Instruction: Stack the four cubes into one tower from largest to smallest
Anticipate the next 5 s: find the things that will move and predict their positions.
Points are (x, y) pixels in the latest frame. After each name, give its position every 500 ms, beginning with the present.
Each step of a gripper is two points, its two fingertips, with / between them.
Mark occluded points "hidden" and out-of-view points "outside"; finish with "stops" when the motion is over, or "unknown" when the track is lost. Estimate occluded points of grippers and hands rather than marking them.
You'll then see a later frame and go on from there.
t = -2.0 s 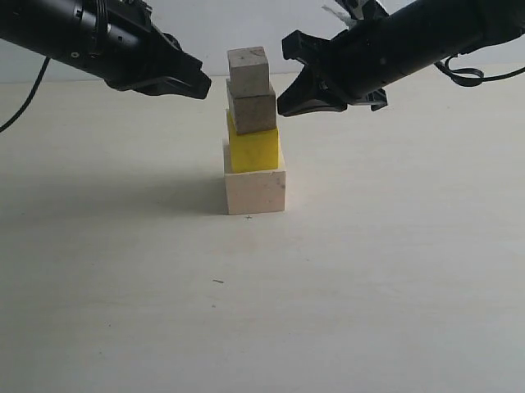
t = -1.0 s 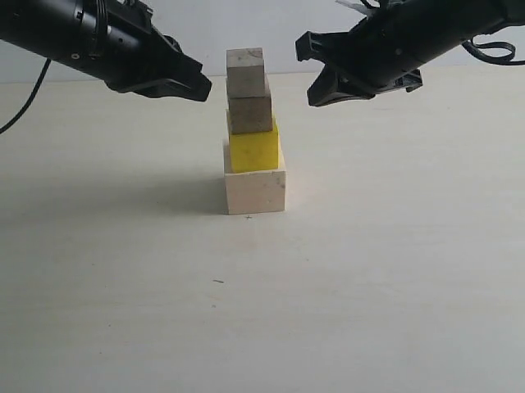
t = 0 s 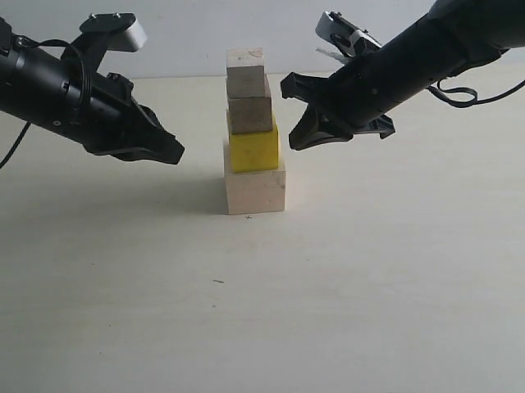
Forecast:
robot's left gripper: (180, 157)/(180, 157) (181, 155)/(182, 155) (181, 155)/(181, 155) (181, 155)/(182, 155) (140, 114)/(141, 114) (101, 69)/(101, 69) (101, 69)/(101, 69) (1, 7)/(2, 8) outside outside outside
robot's right gripper: (292, 141)/(293, 141) (284, 146)/(284, 146) (279, 147)/(280, 147) (292, 142)/(292, 142) (447, 73)/(447, 73) outside outside stops

